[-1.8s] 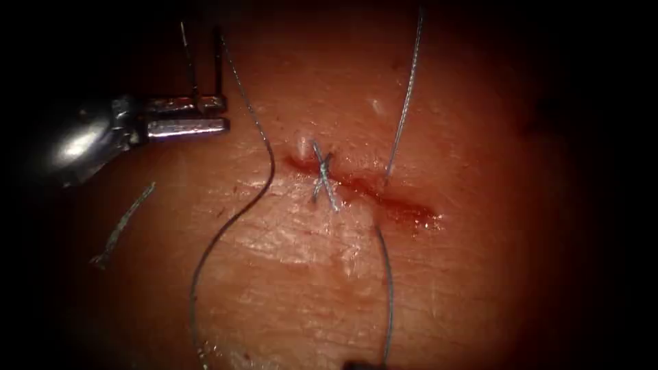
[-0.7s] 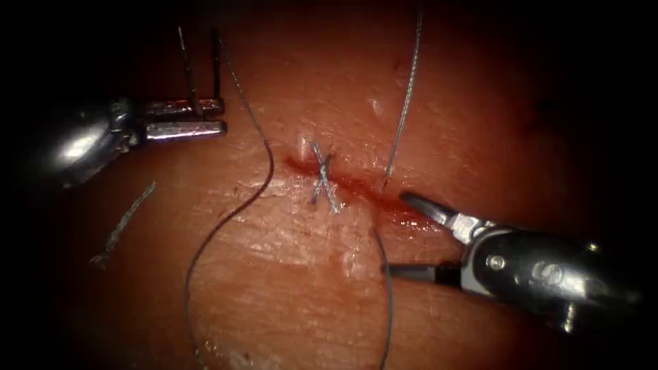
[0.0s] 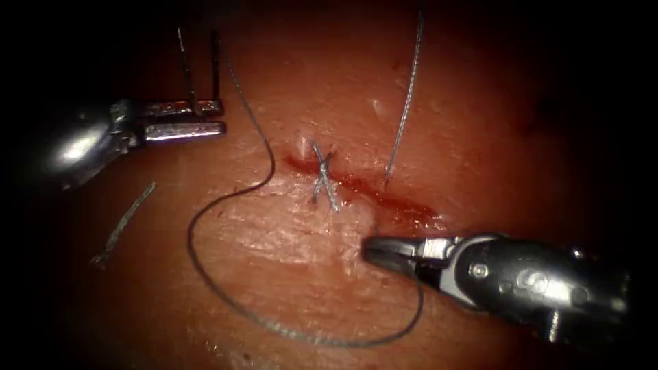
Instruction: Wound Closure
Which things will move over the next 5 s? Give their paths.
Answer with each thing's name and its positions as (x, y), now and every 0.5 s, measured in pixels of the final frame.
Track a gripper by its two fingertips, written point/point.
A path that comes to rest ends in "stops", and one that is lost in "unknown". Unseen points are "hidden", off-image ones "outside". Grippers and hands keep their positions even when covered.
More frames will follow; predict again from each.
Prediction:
curved suture needle: (198, 78) (197, 78) (192, 79) (178, 72) (158, 59) (163, 65) (166, 68) (169, 71) (171, 73) stops
long blue suture thread: (301, 212) (306, 221) (302, 223) (292, 224) (286, 222) (284, 224) (285, 225) (283, 224) (279, 224) (279, 228) (280, 232)
left gripper: (221, 106)/(224, 128) (220, 107)/(224, 129) (215, 106)/(218, 129) (200, 100)/(203, 123) (178, 87)/(183, 109) (184, 93)/(188, 115) (187, 97)/(191, 118) (191, 99)/(195, 121) (192, 101)/(196, 123) stops
right gripper: (363, 245)/(363, 255) (386, 341)/(386, 353) outside (408, 347)/(405, 366) (431, 262)/(419, 339) (373, 244)/(370, 274) (367, 264)/(367, 275) outside outside outside (436, 275)/(420, 338)

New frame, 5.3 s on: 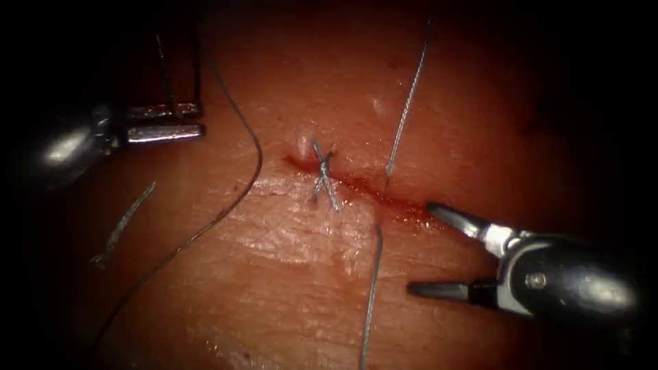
curved suture needle: (178, 81) (180, 97) (156, 135) (125, 98) (132, 83) (132, 88) stops
long blue suture thread: (281, 232) (273, 231) (289, 258) (273, 251) (264, 252) (268, 258) (270, 262) (270, 262) (270, 262) (275, 262) (279, 262)
left gripper: (198, 109)/(204, 131) (207, 112)/(210, 138) (151, 135)/(148, 140) (115, 92)/(112, 96) (149, 90)/(147, 94) (178, 103)/(176, 109) (222, 126)/(213, 183) (313, 199)/(284, 306) (373, 271)/(339, 331) (398, 311)/(362, 354) (404, 363)/(385, 369)
right gripper: (428, 208)/(408, 289) (409, 219)/(391, 298) (408, 224)/(391, 303) (393, 224)/(377, 298) (338, 221)/(327, 280) (344, 235)/(332, 307) (400, 230)/(384, 311) (478, 208)/(456, 290) (475, 209)/(451, 291) (465, 213)/(440, 296) (460, 215)/(435, 298)

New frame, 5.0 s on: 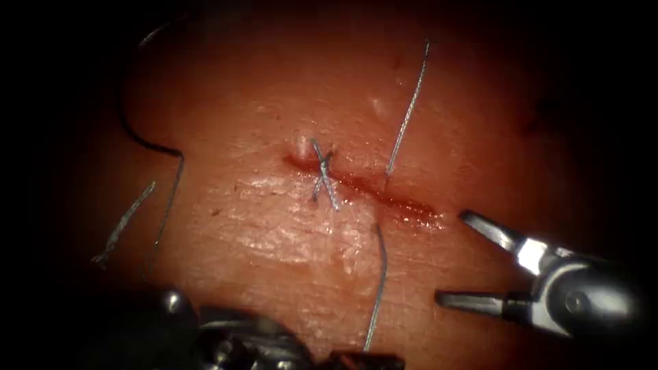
long blue suture thread: (279, 262) (269, 262) (283, 260) (289, 257) (289, 257) (294, 256) (317, 251) (315, 251) (314, 250) (314, 245) (327, 231)
left gripper: (404, 363)/(385, 369) (341, 369)/(335, 369) (397, 338)/(391, 350) (412, 300)/(407, 312) (411, 295)/(405, 307) (435, 246)/(329, 365) (417, 260)/(333, 369) (440, 278)/(375, 367) (451, 295)/(406, 361) (411, 312)/(394, 340) (404, 290)/(398, 305)
right gripper: (460, 215)/(435, 298) (460, 216)/(435, 298) (435, 179)/(412, 267) (377, 189)/(373, 270) (354, 222)/(353, 246) (378, 213)/(378, 223) (387, 183)/(387, 193) (381, 180)/(381, 190) (377, 177)/(377, 187) (378, 178)/(378, 189) (425, 118)/(403, 178)

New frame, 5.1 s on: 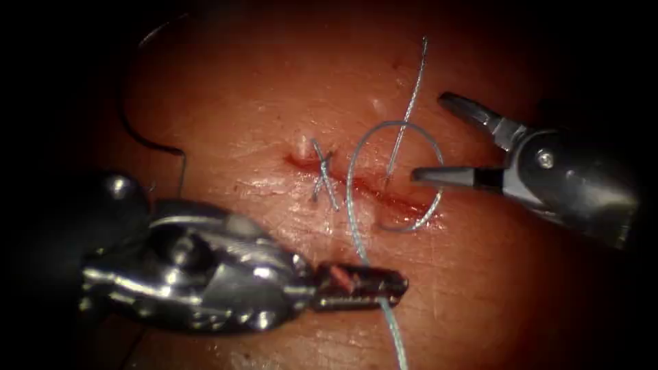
long blue suture thread: (331, 227) (338, 225) (342, 227) (345, 229) (347, 230) (344, 230) (336, 230) (324, 221) (311, 206) (308, 195) (314, 193)
left gripper: (407, 281)/(401, 296) (423, 268)/(418, 282) (434, 253)/(406, 304) (443, 237)/(387, 334) (454, 236)/(382, 356) (470, 291)/(436, 346) (430, 301)/(418, 321) (348, 264)/(342, 281) (305, 247)/(300, 265) (301, 245)/(296, 262) (314, 241)/(309, 259)
right gripper: (440, 98)/(411, 175) (387, 91)/(374, 177) (371, 104)/(364, 169) (364, 122)/(361, 157) (357, 135)/(357, 146) (346, 127)/(346, 138) (360, 125)/(360, 136) (393, 125)/(391, 199) (424, 110)/(416, 213) (457, 56)/(437, 134) (432, 72)/(431, 80)

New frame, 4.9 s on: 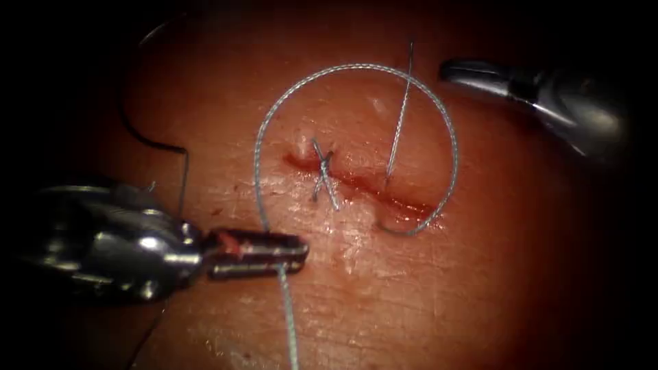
long blue suture thread: (311, 193) (326, 191) (339, 202) (352, 213) (354, 221) (347, 224) (343, 224) (338, 223) (337, 226) (332, 228) (331, 226)
left gripper: (307, 246)/(303, 263) (339, 224)/(334, 242) (387, 234)/(382, 249) (435, 244)/(430, 256) (453, 298)/(447, 311) (442, 283)/(435, 299) (433, 184)/(428, 202) (424, 85)/(421, 105) (419, 75)/(417, 94) (406, 80)/(403, 97) (388, 75)/(386, 90)
right gripper: (441, 67)/(440, 75) (395, 90)/(394, 100) (362, 95)/(361, 105) (330, 99)/(329, 110) (339, 59)/(317, 134) (334, 88)/(315, 161) (321, 112)/(305, 182) (307, 136)/(295, 203) (296, 164)/(290, 226) (289, 183)/(289, 244) (285, 183)/(285, 242)

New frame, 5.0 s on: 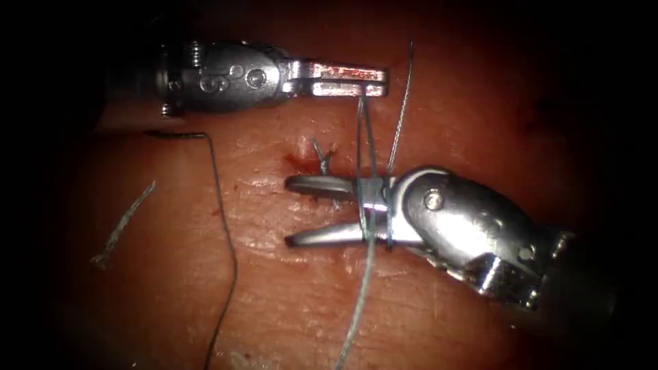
curved suture needle: (134, 81) (132, 80) (133, 99) (134, 120) (135, 124) (134, 124) (134, 124) (134, 124) (134, 124) (130, 130) (126, 136)
long blue suture thread: (331, 226) (319, 221) (315, 220) (325, 221) (341, 225) (349, 221) (347, 224) (345, 229) (342, 234) (337, 230) (332, 225)
short suture offcut: (122, 224) (122, 224) (122, 224) (123, 233) (133, 252) stops
left gripper: (388, 75)/(386, 90) (357, 86)/(356, 101) (349, 130)/(346, 145) (356, 175)/(353, 190) (389, 208)/(386, 225) (396, 197)/(393, 216) (394, 195)/(391, 213) (391, 197)/(388, 215) (389, 199)/(386, 217) (372, 133)/(370, 150) (356, 67)/(355, 82)
right gripper: (285, 183)/(285, 242) (297, 155)/(294, 208) (321, 135)/(315, 180) (356, 109)/(349, 149) (383, 76)/(366, 114) (416, 72)/(384, 109) (406, 91)/(380, 119) (386, 113)/(371, 131) (366, 135)/(362, 144) (371, 146)/(367, 156) (376, 158)/(372, 167)

